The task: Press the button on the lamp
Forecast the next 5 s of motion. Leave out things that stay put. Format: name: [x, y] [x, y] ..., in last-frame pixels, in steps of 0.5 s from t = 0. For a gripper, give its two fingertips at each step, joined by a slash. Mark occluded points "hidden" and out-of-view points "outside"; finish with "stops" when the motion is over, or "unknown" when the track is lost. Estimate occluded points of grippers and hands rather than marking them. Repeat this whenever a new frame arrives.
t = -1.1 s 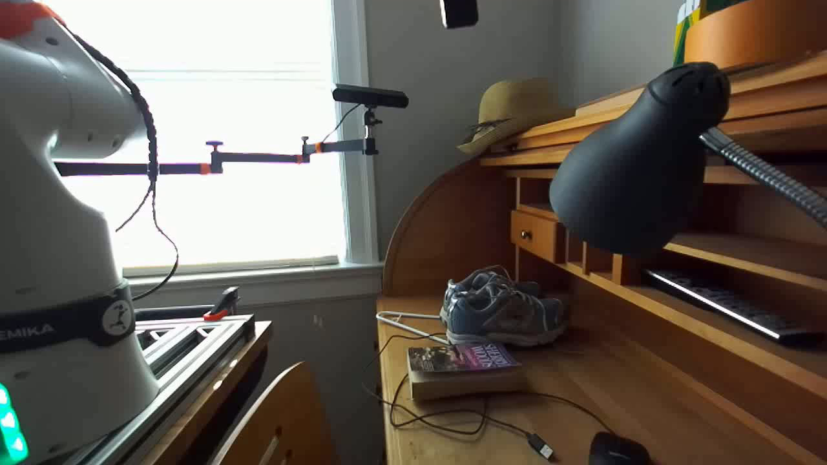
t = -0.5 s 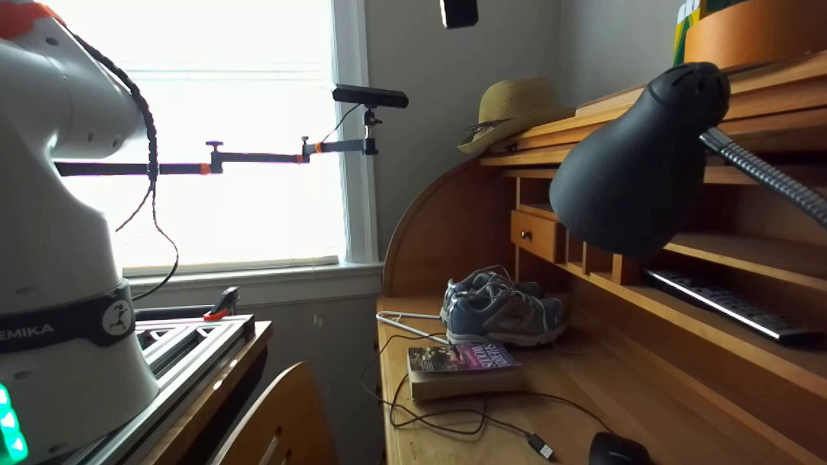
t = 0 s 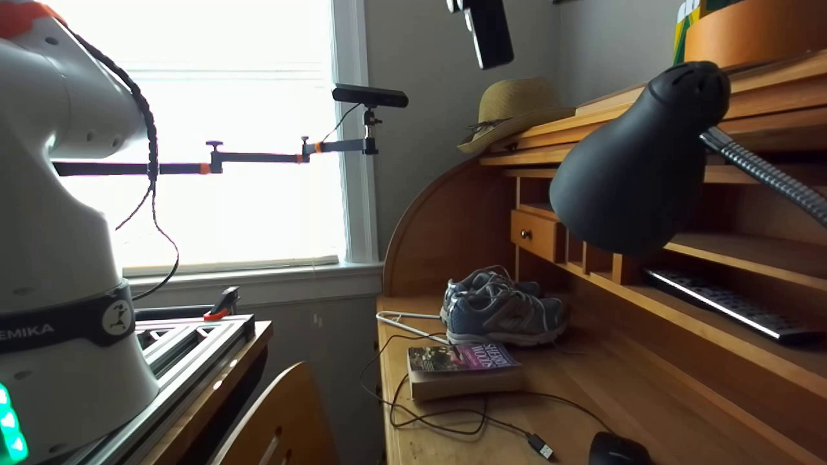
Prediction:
black two-finger gripper: [496, 65]/[584, 0] [539, 152]/[618, 116] [576, 235]/[611, 235] [606, 277]/[632, 288] [616, 286]/[641, 299] [655, 338]/[683, 354] [698, 397]/[731, 417] [747, 452]/[784, 460] [759, 464]/[796, 464] outside outside

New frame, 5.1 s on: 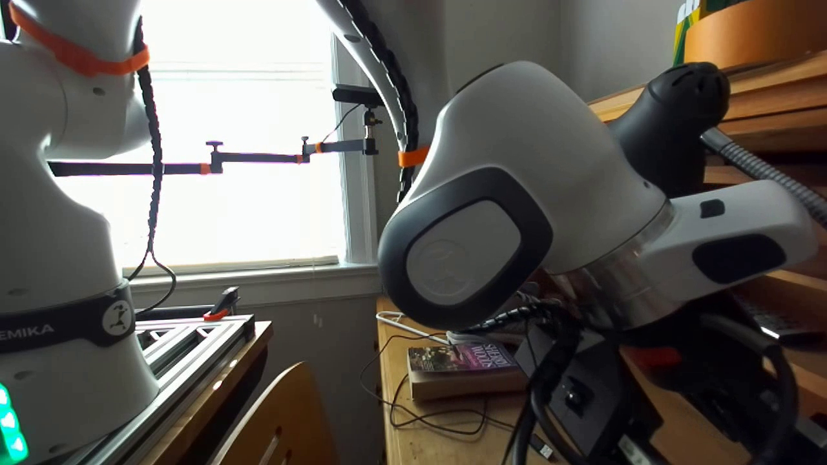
black two-finger gripper: outside outside outside outside outside outside outside outside [755, 464]/[793, 464] [667, 464]/[699, 464] [504, 464]/[517, 464]

